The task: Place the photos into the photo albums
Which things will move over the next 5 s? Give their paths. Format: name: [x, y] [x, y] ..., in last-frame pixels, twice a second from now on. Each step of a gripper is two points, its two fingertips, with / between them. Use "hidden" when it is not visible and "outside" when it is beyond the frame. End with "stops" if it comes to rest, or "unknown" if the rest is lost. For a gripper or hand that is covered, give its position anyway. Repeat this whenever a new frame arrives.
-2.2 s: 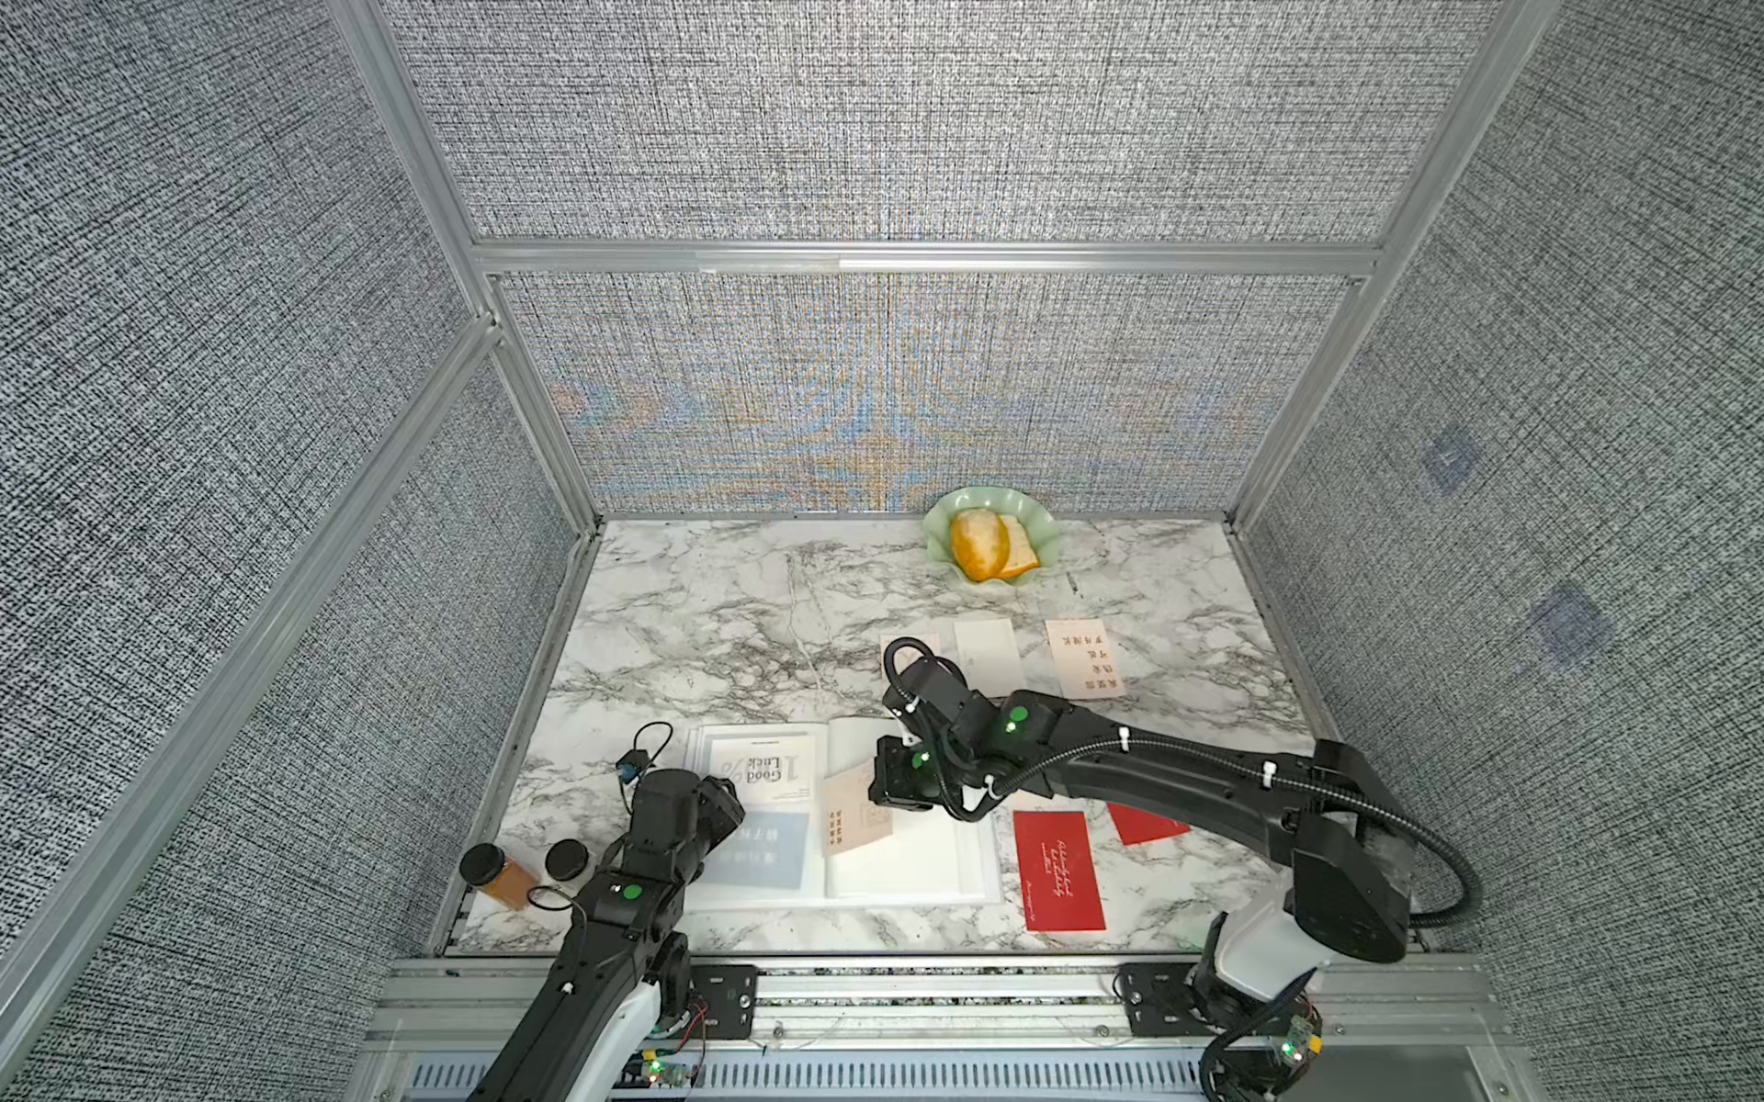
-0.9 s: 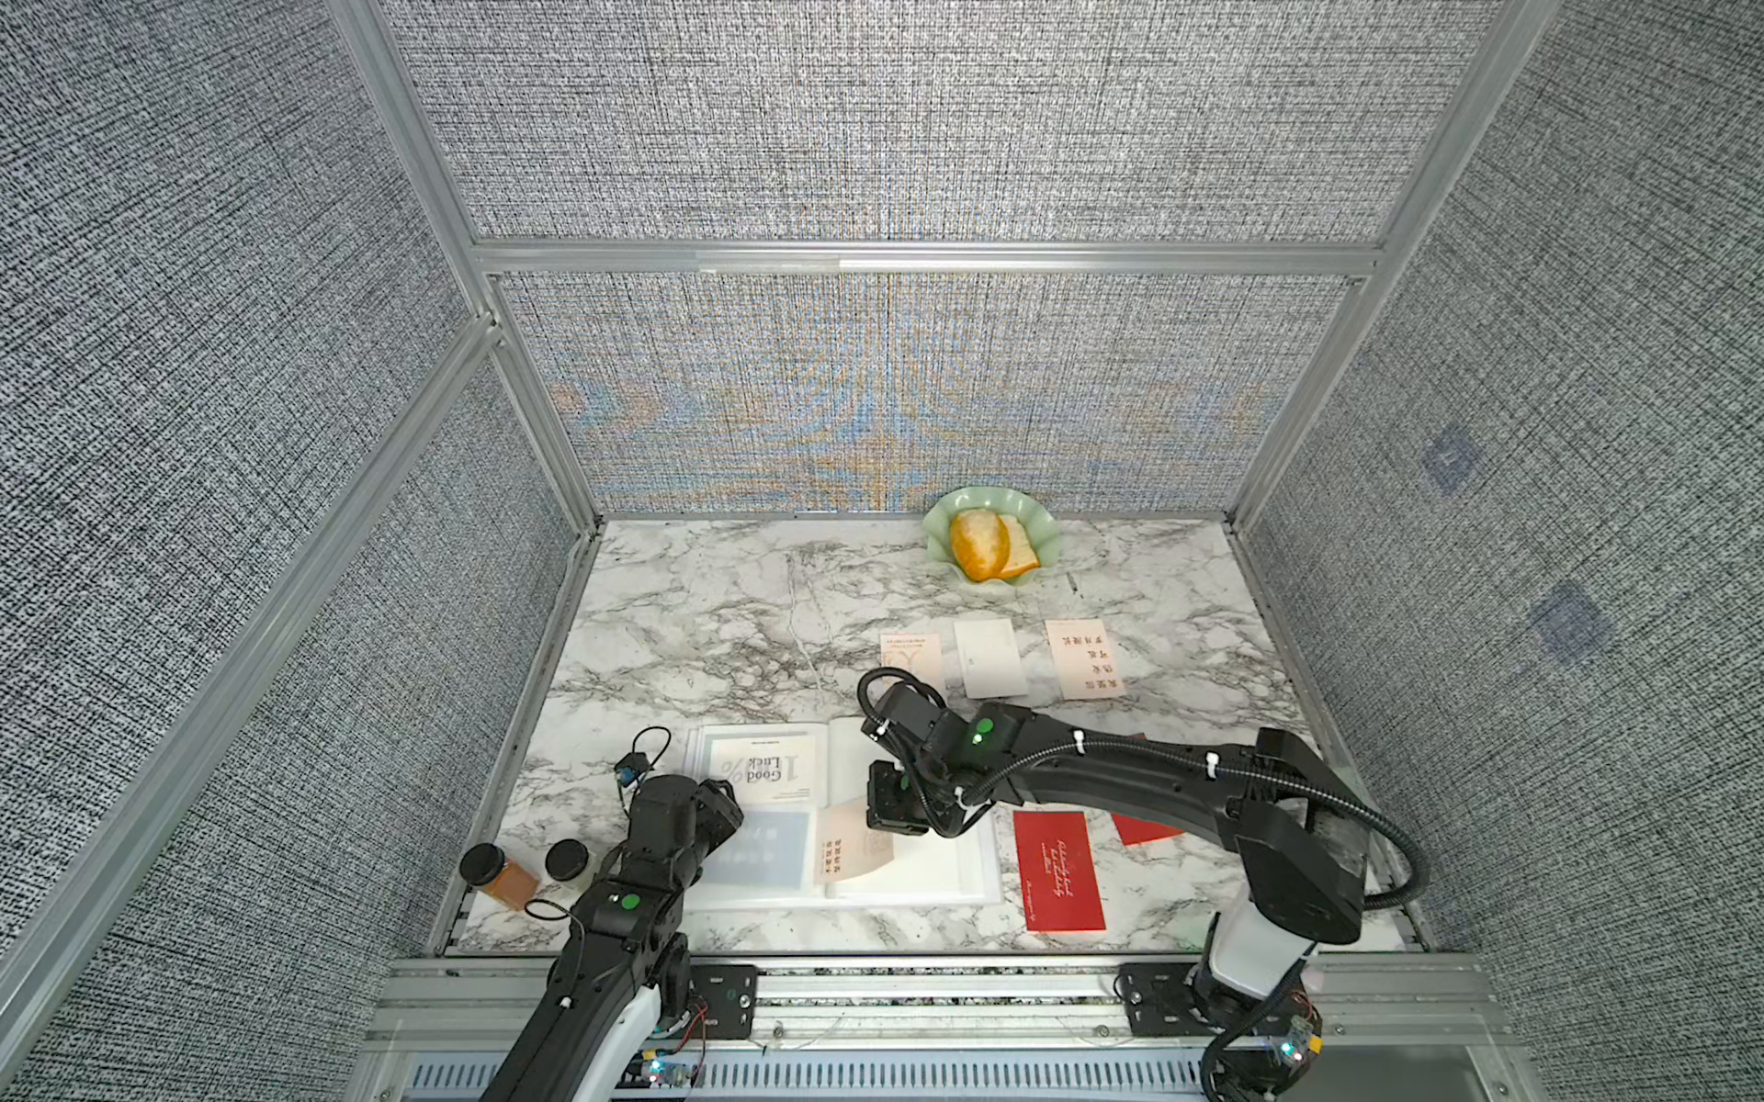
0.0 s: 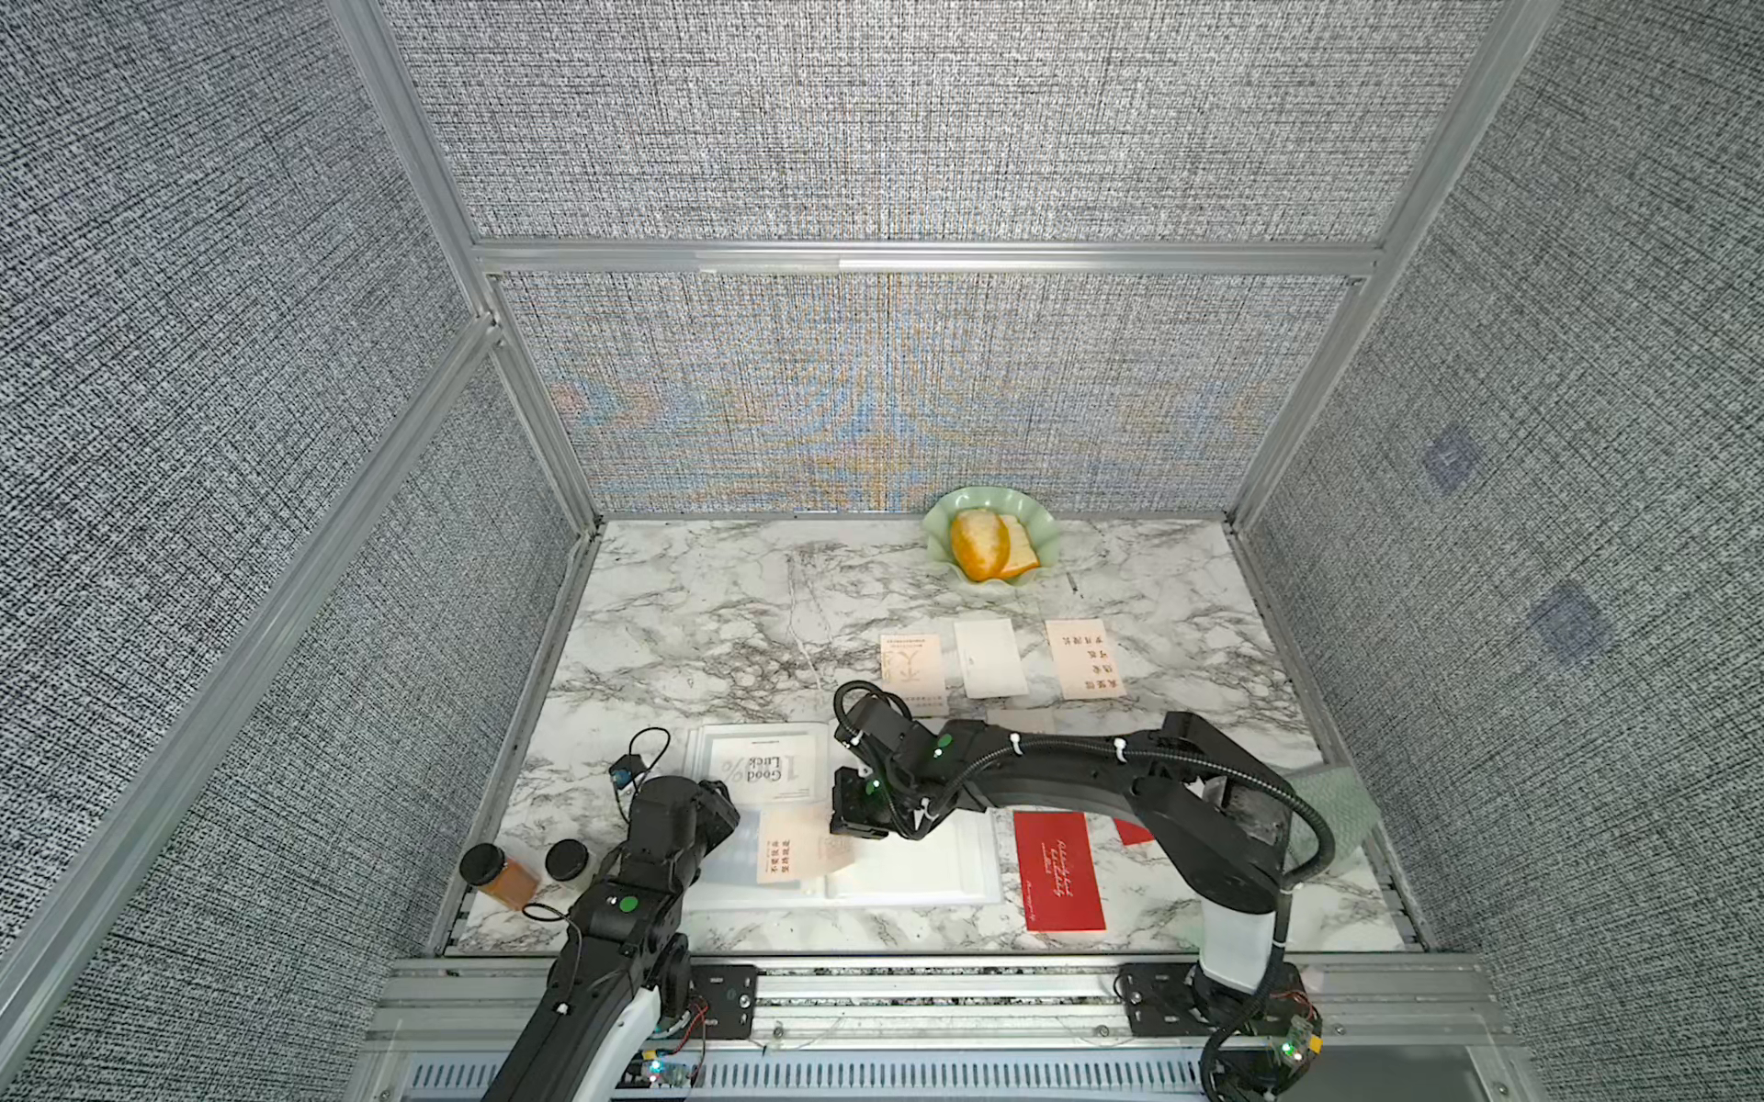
pink card with rows of red characters: [813, 840] [807, 841] [790, 843] [773, 847] [757, 853] stops
robot's left gripper: [693, 813]/[721, 788] [691, 808]/[719, 783] [690, 807]/[718, 782] [690, 805]/[718, 780] [690, 807]/[718, 782] [686, 779]/[722, 753] [740, 739]/[779, 724] [861, 742]/[900, 743] [898, 769]/[937, 773] [871, 779]/[910, 782] [861, 780]/[901, 783]
robot's right gripper: [831, 828]/[835, 828] [857, 828]/[876, 829] [824, 831]/[843, 830] [797, 838]/[817, 838] [804, 842]/[822, 843] [835, 782]/[867, 784] [903, 751]/[945, 756] [951, 762]/[994, 768] [955, 774]/[997, 779] [917, 784]/[956, 788] [903, 779]/[922, 782]

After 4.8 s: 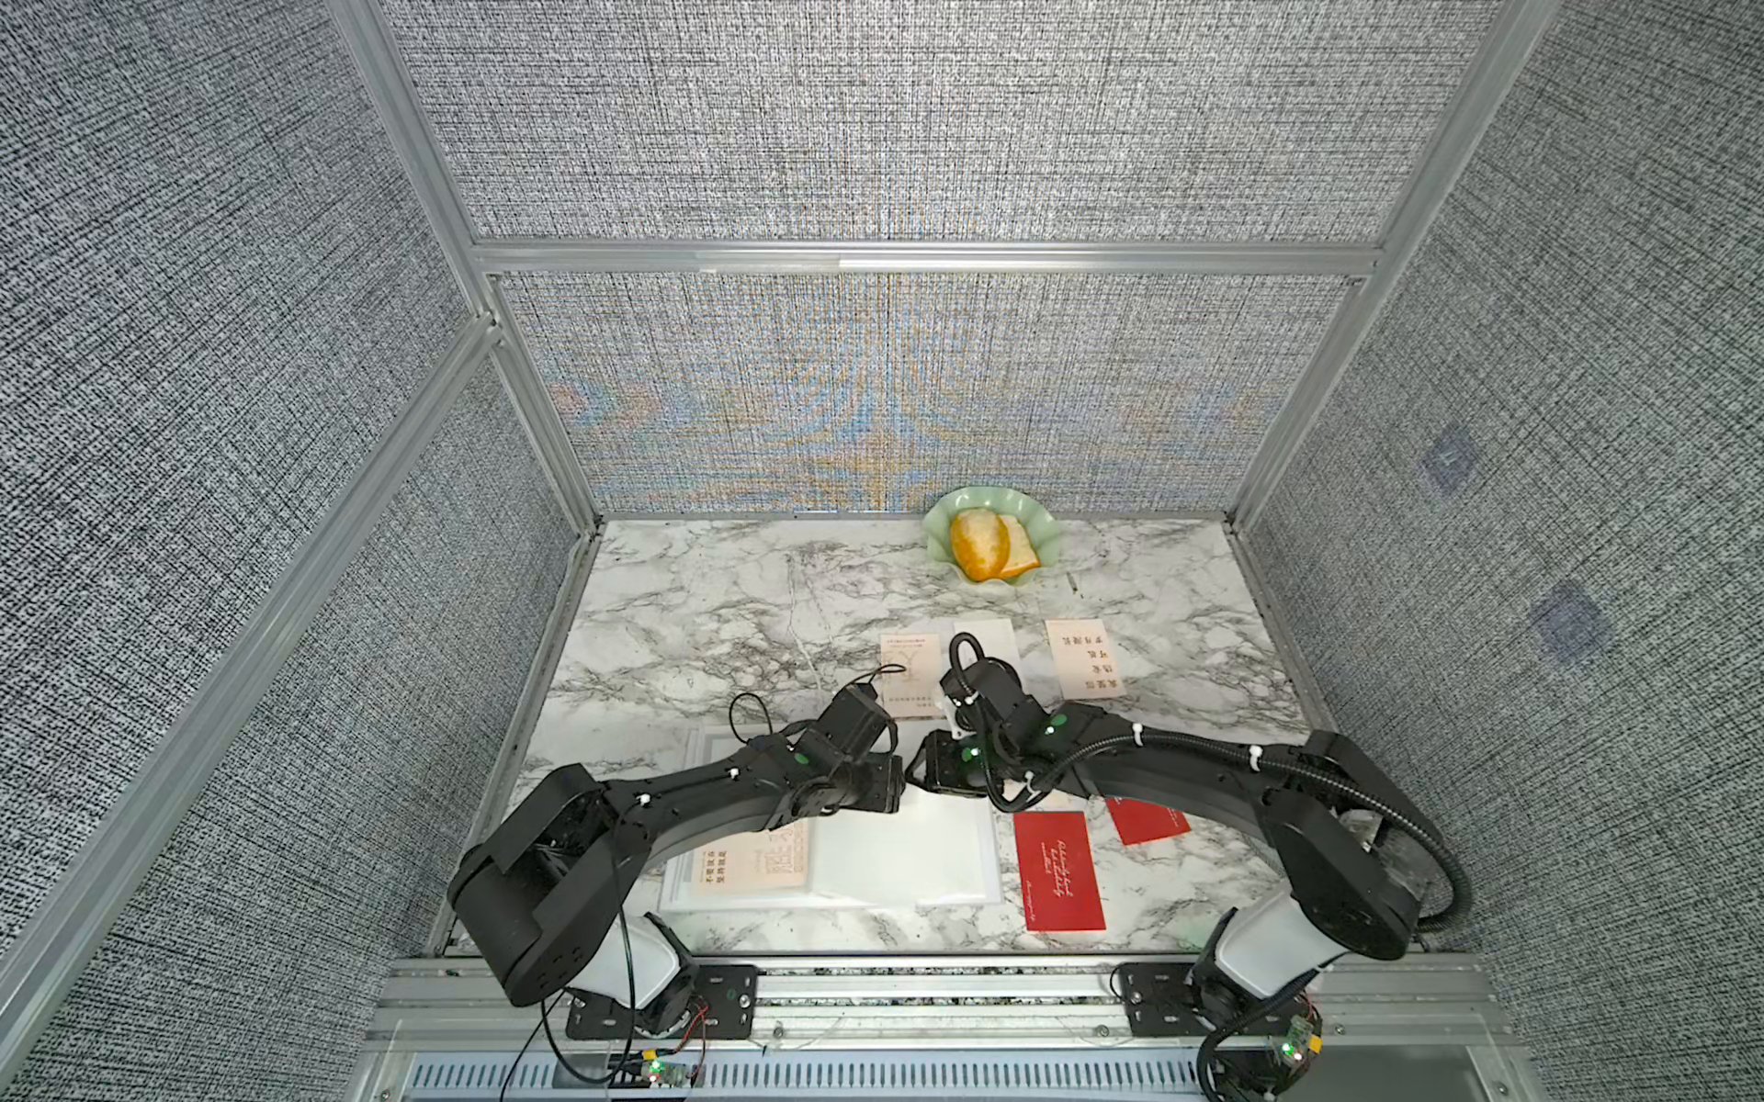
translucent album page: [890, 810] [890, 810] [865, 806] [830, 798] [795, 798] [777, 804] [767, 808] [757, 811] stops
robot's left gripper: [862, 781]/[902, 784] [861, 779]/[901, 782] [855, 760]/[895, 763] [780, 729]/[822, 725] [696, 716]/[742, 701] [677, 698]/[723, 679] [685, 671]/[731, 653] [769, 652]/[807, 641] [842, 654]/[861, 649] [877, 642]/[885, 640] [881, 638]/[885, 637]
robot's right gripper: [906, 776]/[928, 779] [909, 791]/[929, 795] [889, 788]/[909, 792] [834, 772]/[853, 775] [734, 776]/[763, 777] [710, 772]/[746, 772] [736, 724]/[772, 729] [877, 672]/[916, 681] [925, 671]/[965, 679] stops

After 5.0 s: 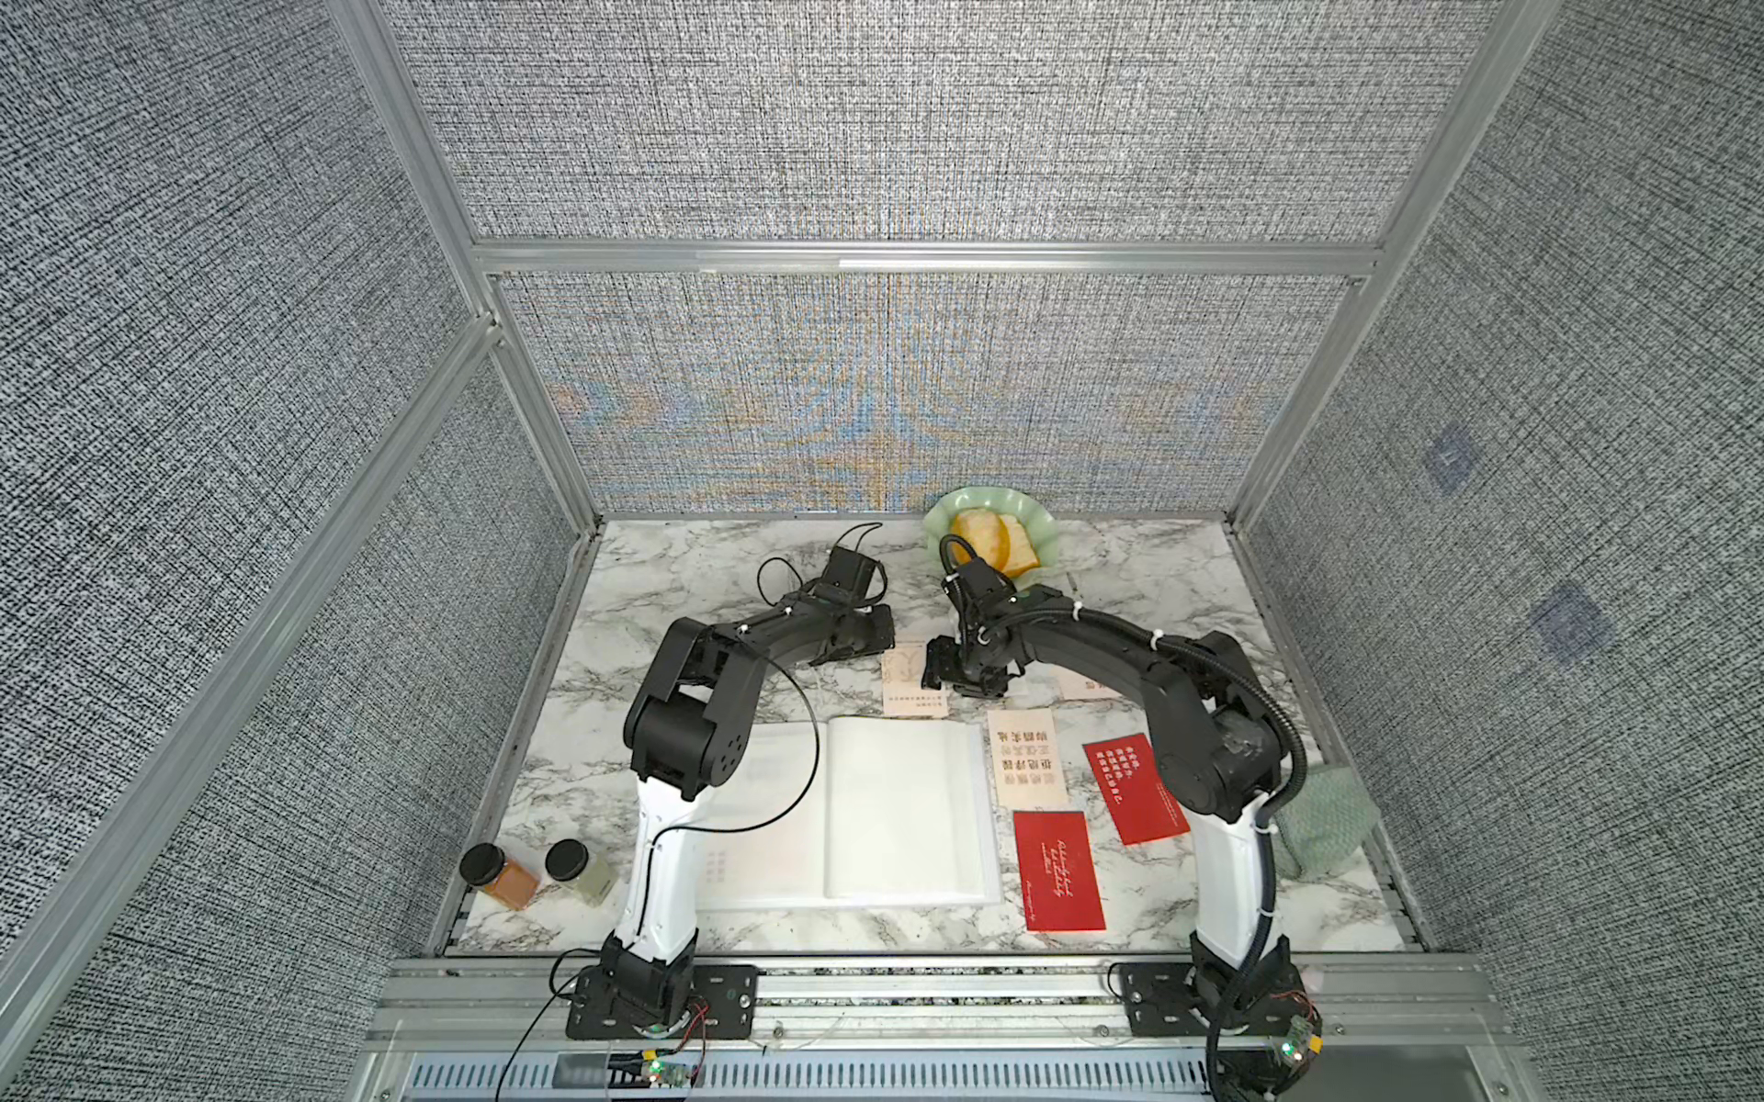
robot's left gripper: [881, 638]/[885, 637] [881, 640]/[885, 639] [880, 641]/[884, 640] [876, 646]/[881, 645] [873, 647]/[878, 646] [876, 649]/[881, 647] [878, 641]/[883, 639] [851, 669]/[859, 666] [860, 692]/[868, 690] [875, 696]/[882, 693] [875, 695]/[882, 693]
robot's right gripper: [925, 683]/[963, 690] [917, 683]/[954, 691] [903, 679]/[936, 692] [905, 671]/[934, 689] [912, 683]/[946, 698] [900, 683]/[933, 698] [898, 662]/[928, 679] [903, 638]/[933, 654] [923, 687]/[960, 696] stops

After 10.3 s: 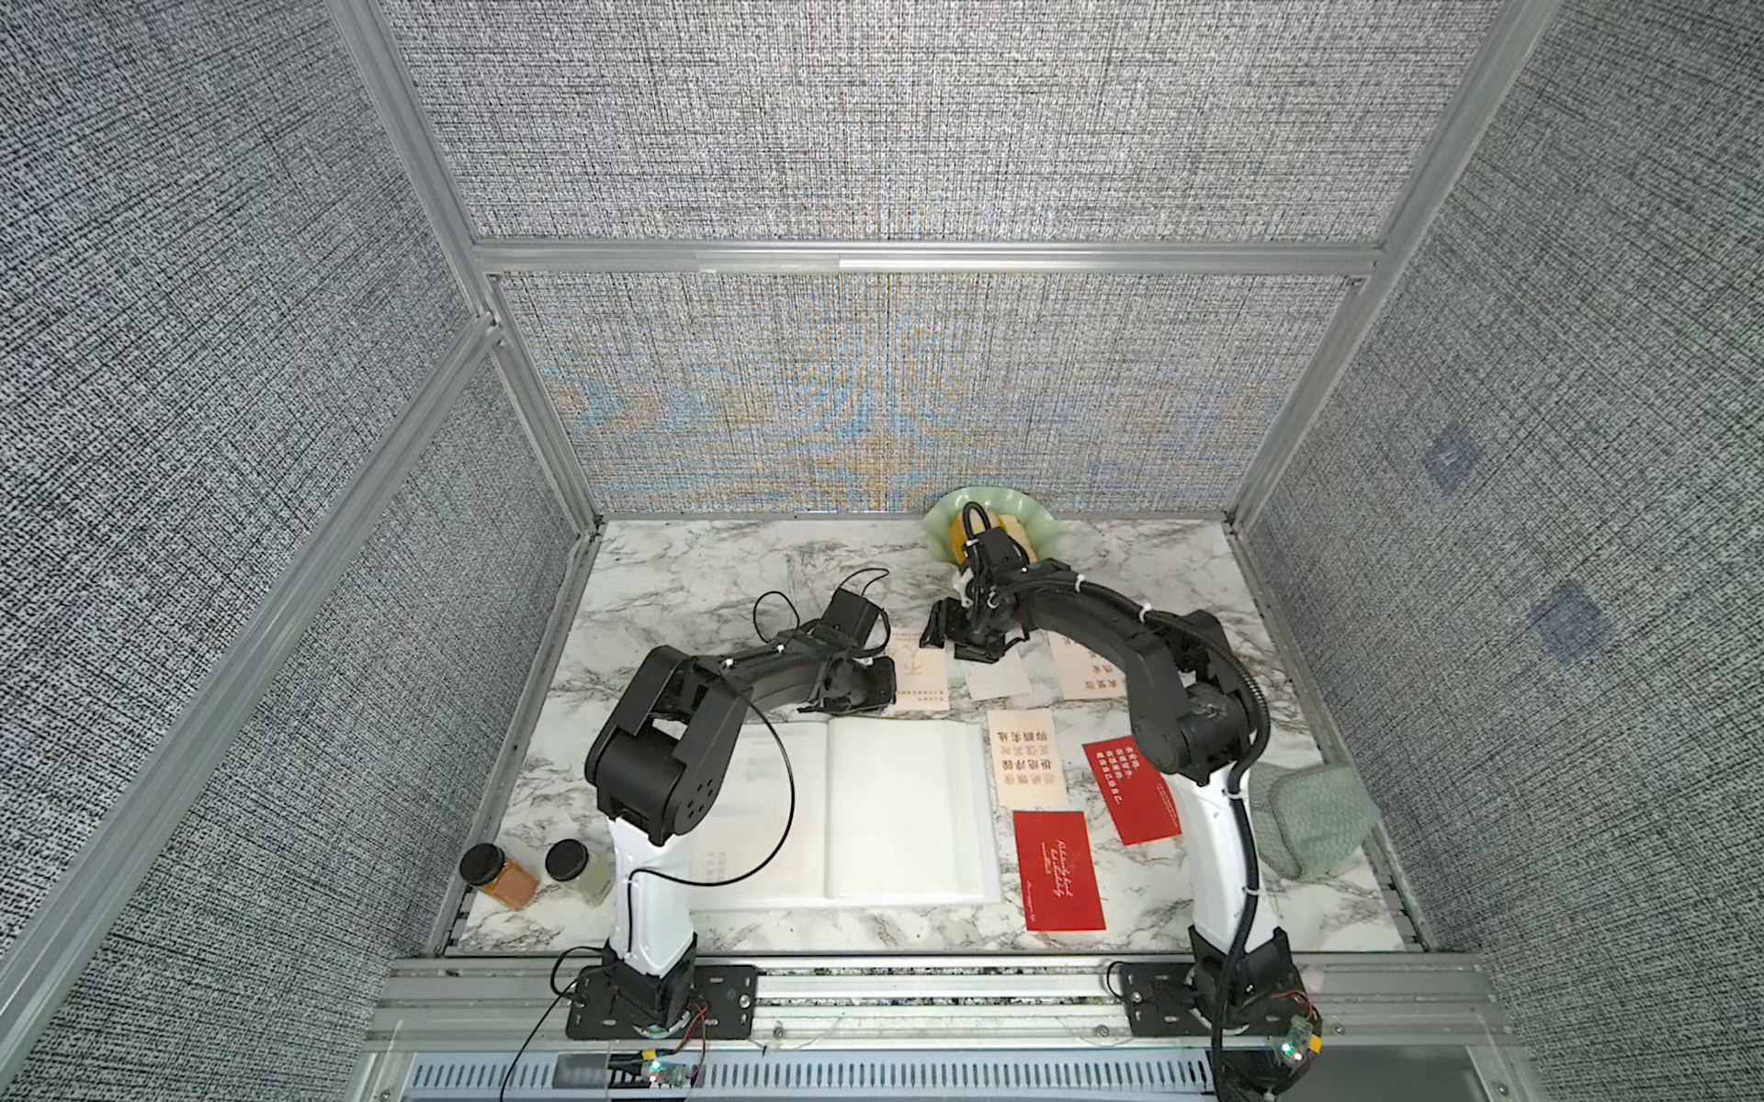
pale pink card with line drawing: [918, 669] [918, 666] [919, 665] [921, 664] [921, 664] [921, 664] [914, 654] [912, 640] [920, 645] [919, 692] [899, 722]
robot's left gripper: [885, 700]/[887, 700] [887, 696]/[889, 696] [886, 700]/[888, 699] [886, 699]/[888, 698] [886, 694]/[889, 693] [886, 693]/[889, 692] [882, 690]/[885, 689] [853, 698]/[868, 694] [805, 665]/[855, 652] [830, 696]/[866, 688] [853, 703]/[877, 696]
robot's right gripper: [922, 643]/[956, 653] [917, 634]/[949, 644] [924, 627]/[955, 635] [913, 622]/[942, 629] [915, 641]/[943, 648] [923, 654]/[945, 661] [919, 652]/[927, 655] [919, 648]/[920, 648] [933, 637]/[933, 637] [941, 707]/[941, 707] [915, 737]/[915, 737]

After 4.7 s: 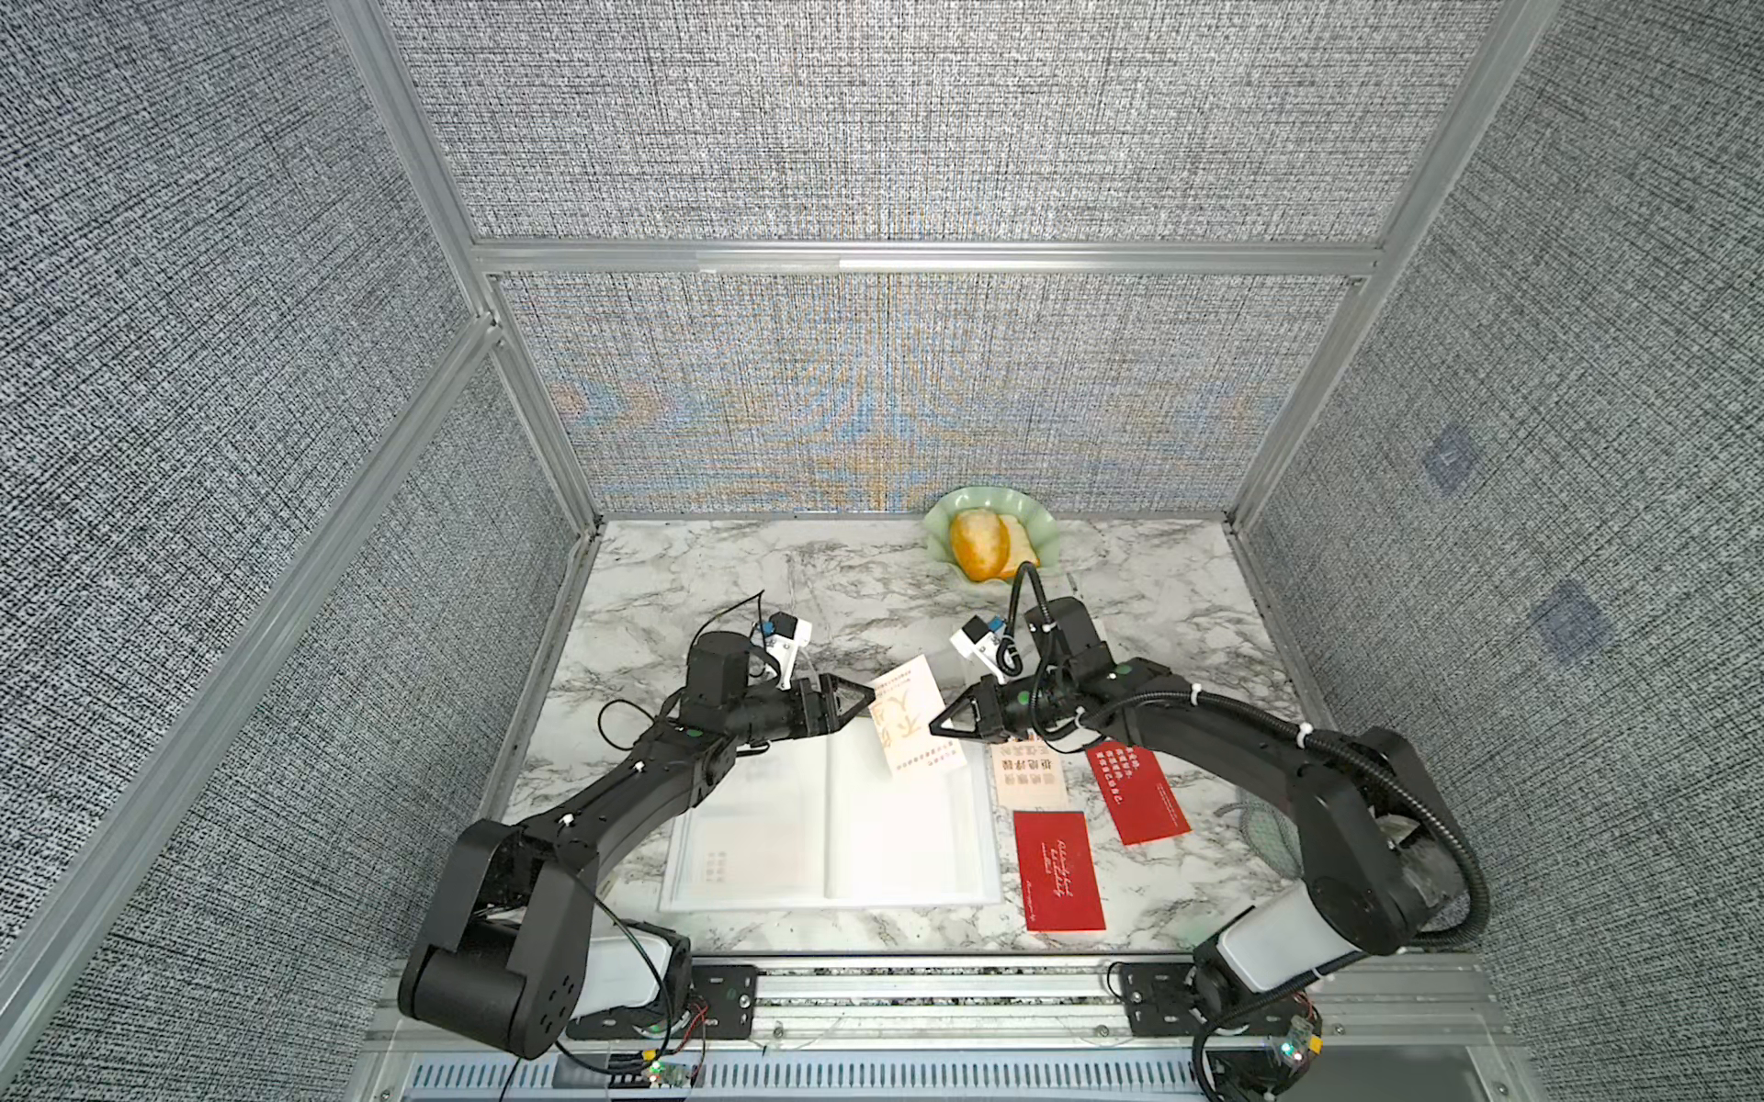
pale pink card with line drawing: [912, 714] [890, 727] [887, 727] [875, 704] [862, 684] [846, 675] [830, 676] [821, 680] [824, 680] [856, 720] [876, 749]
robot's left gripper: [841, 701]/[872, 694] [858, 701]/[876, 696] [871, 695]/[871, 695] [869, 685]/[869, 685] [834, 658]/[834, 658] [812, 656]/[812, 656] [795, 661]/[795, 661] [782, 669]/[782, 669] [771, 674]/[779, 663] [733, 720]/[742, 711] [729, 754]/[736, 748]
robot's right gripper: [932, 727]/[932, 727] [910, 740]/[910, 740] [909, 738]/[909, 738] [919, 719]/[927, 723] [922, 728]/[936, 737] [877, 698]/[890, 712] [851, 685]/[858, 695] [843, 675]/[844, 678] [846, 676]/[846, 676] [879, 713]/[879, 713] [890, 745]/[891, 746]

